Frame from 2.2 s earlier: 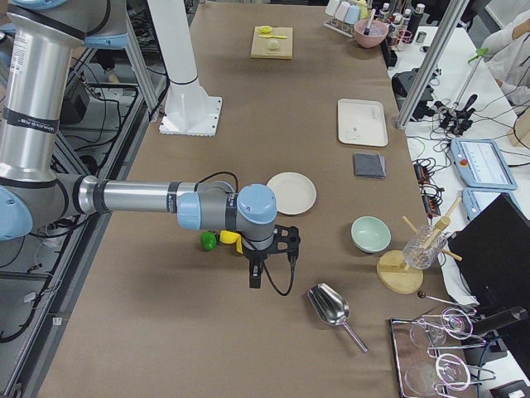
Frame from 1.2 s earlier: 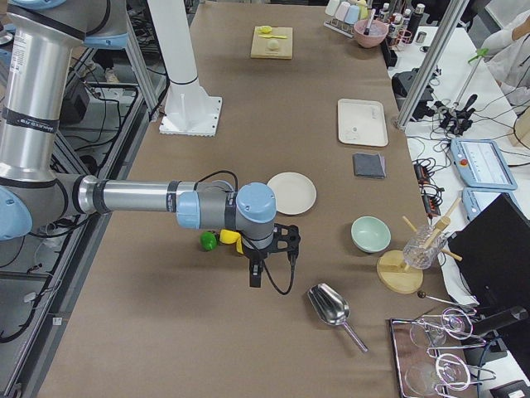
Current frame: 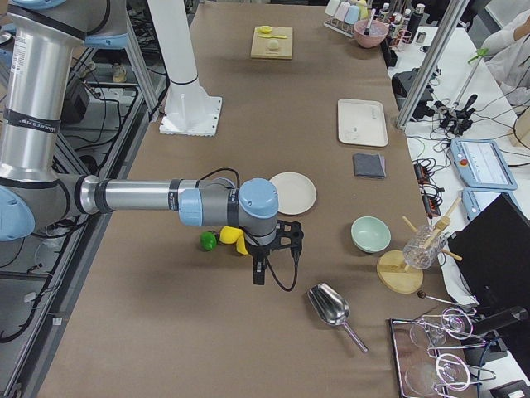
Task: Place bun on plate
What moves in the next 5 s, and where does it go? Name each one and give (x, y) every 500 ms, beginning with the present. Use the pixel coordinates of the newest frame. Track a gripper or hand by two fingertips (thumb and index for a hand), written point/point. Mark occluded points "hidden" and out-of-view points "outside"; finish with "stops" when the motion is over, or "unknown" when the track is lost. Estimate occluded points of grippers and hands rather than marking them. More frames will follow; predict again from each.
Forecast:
round cream plate: (291, 193) (291, 193) (291, 193) (291, 193) (291, 193) (291, 193) (291, 193) (291, 193) (292, 188) (296, 169) (300, 151)
robot's left gripper: outside/(287, 0) outside outside outside outside stops
robot's right gripper: (263, 249)/(262, 278) (276, 234)/(276, 264) (280, 224)/(282, 255) (281, 220)/(284, 251) (289, 204)/(289, 231) (291, 198)/(292, 222) (297, 204)/(297, 227) (292, 205)/(292, 224) (290, 210)/(290, 218) (290, 211)/(290, 212) (297, 183)/(297, 184)

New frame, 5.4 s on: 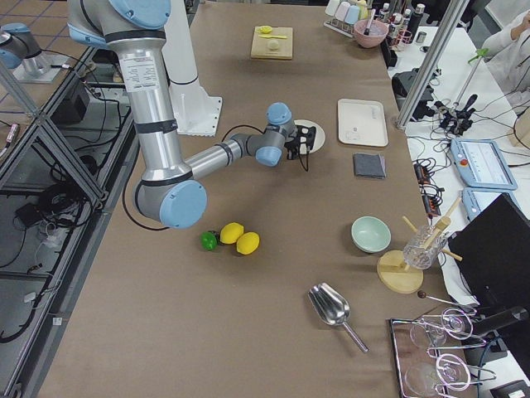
round cream plate: (303, 137) (289, 116) (282, 108) (279, 109) stops
small pale bun: (273, 45) (273, 45) (273, 45) (273, 45) (273, 45) (273, 45) (273, 45) (273, 45) (273, 45) (275, 47) (281, 54)
robot's left gripper: outside/(298, 1) outside/(298, 1) outside/(298, 2) outside/(298, 2) (300, 7)/(297, 11) (295, 24)/(292, 29) (286, 40)/(283, 47) (278, 44)/(276, 51) (276, 47)/(274, 53) (276, 50)/(276, 51) (281, 55)/(280, 56)
robot's right gripper: (298, 154)/(298, 155) (284, 127)/(284, 128) (273, 119)/(272, 121) (278, 111)/(275, 120) (298, 104)/(292, 120) (308, 121)/(304, 140) (301, 158)/(302, 182) (284, 202)/(287, 229) (275, 220)/(279, 247) (271, 228)/(276, 256) (270, 230)/(274, 258)

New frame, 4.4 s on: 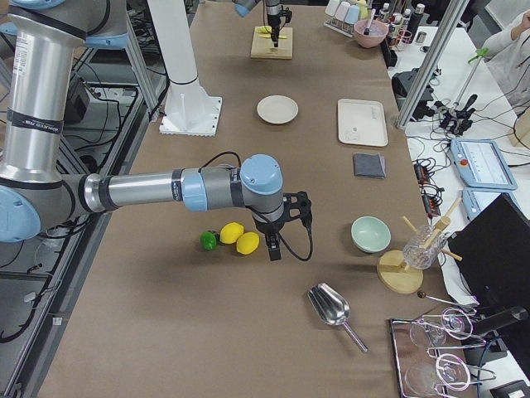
small pale bun: (274, 46) (280, 53) (284, 64) (282, 82) (281, 101) (282, 111) (283, 114) stops
robot's left gripper: (276, 50)/(275, 52) (279, 53)/(278, 54) (287, 71)/(287, 71) (282, 102)/(282, 103) (281, 110)/(281, 111) (278, 104)/(278, 110) (280, 97)/(281, 104) (286, 74)/(287, 81) (295, 32)/(295, 43) outside/(297, 11) outside
robot's right gripper: (271, 228)/(276, 256) (270, 229)/(274, 258) (266, 233)/(269, 262) (258, 241)/(259, 270) (256, 243)/(257, 272) (256, 244)/(256, 274) (256, 244)/(256, 274) (255, 247)/(255, 277) (251, 249)/(250, 279) (247, 252)/(246, 282) (245, 257)/(242, 287)

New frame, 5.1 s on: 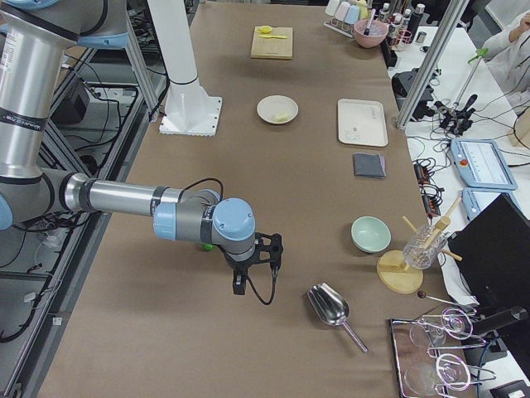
person's hand: (528, 19)/(528, 15) (528, 19)/(528, 15) (528, 19)/(528, 15) (528, 19)/(527, 15) (525, 19)/(525, 14) (522, 19)/(522, 13) (520, 20)/(521, 14) (515, 23)/(516, 17) (483, 42)/(478, 39) (474, 50)/(469, 47) (473, 51)/(467, 48)
robot's left gripper: outside outside/(281, 1) outside/(280, 2) outside/(279, 2) outside stops

